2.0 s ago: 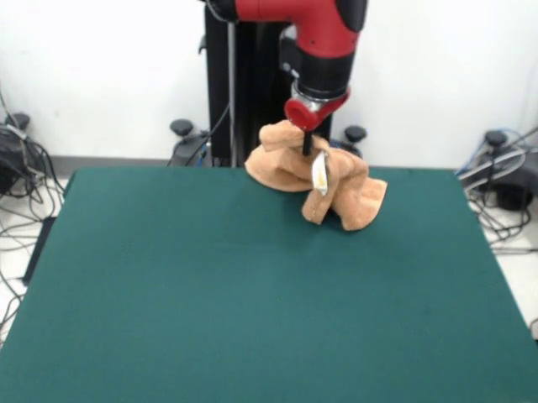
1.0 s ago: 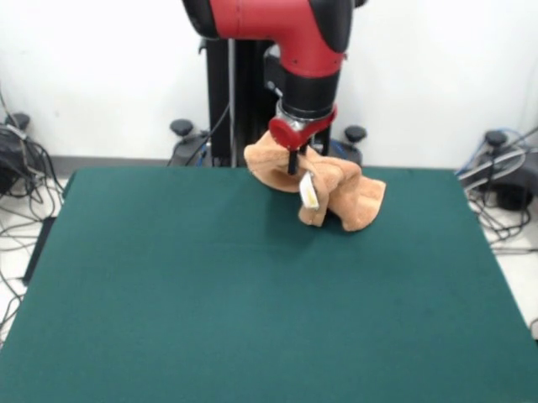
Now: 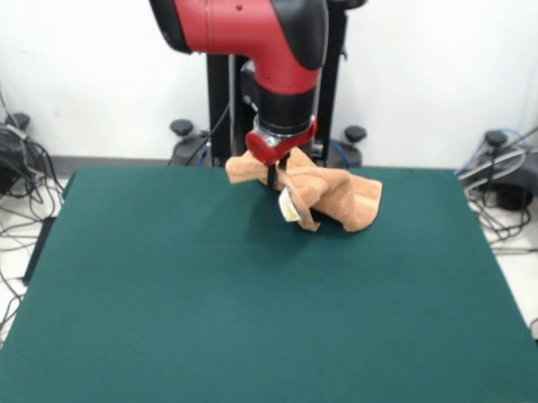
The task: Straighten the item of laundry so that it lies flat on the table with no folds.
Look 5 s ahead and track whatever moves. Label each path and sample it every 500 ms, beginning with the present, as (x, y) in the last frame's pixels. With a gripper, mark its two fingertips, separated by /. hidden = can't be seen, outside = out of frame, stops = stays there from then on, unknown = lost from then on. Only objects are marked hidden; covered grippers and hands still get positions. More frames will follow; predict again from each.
orange towel: (309, 188) (305, 193) (302, 196) (299, 199) (297, 202) (295, 207) (292, 217) (287, 226) (276, 226) (257, 229) (255, 239)
gripper: (281, 184)/(280, 184) (279, 199)/(278, 199) (272, 205)/(272, 205) (270, 214)/(270, 214) (266, 224)/(265, 224) (262, 234)/(262, 234) (253, 242)/(253, 242) (248, 245)/(248, 245) (245, 194)/(245, 194) (245, 161)/(245, 161) (251, 174)/(251, 174)

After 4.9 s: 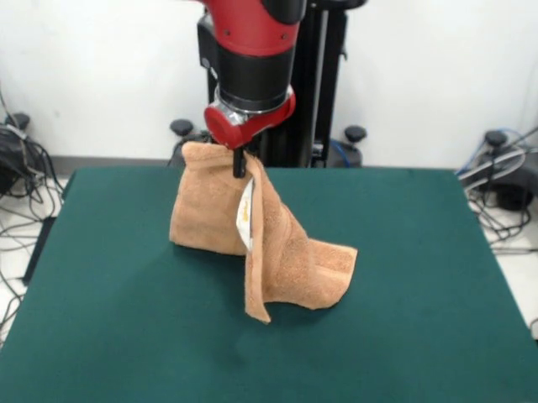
orange towel: (255, 236) (255, 250) (255, 252) (255, 252) (255, 252) (255, 254) (255, 255) (248, 279) (245, 290) stops
gripper: (254, 181)/(253, 181) (254, 189)/(254, 189) (255, 189)/(255, 189) (255, 189)/(255, 189) (256, 188)/(254, 190) (270, 182)/(250, 197) (270, 178)/(249, 193) (260, 140)/(238, 154) (264, 115)/(242, 128) (266, 114)/(244, 128) (274, 120)/(251, 134)

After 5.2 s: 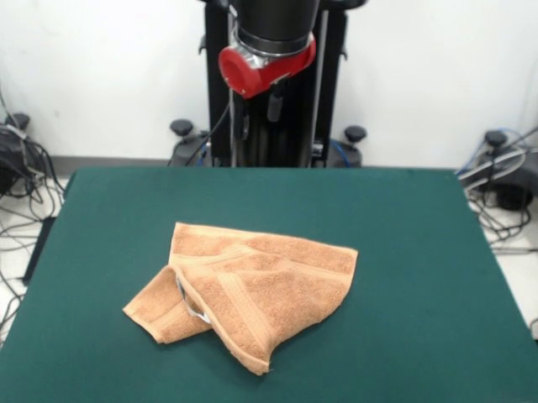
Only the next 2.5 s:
gripper: (272, 119)/(250, 134) (268, 122)/(245, 137) (257, 124)/(233, 139) (251, 126)/(230, 142) (255, 129)/(237, 145) (255, 140)/(239, 158)

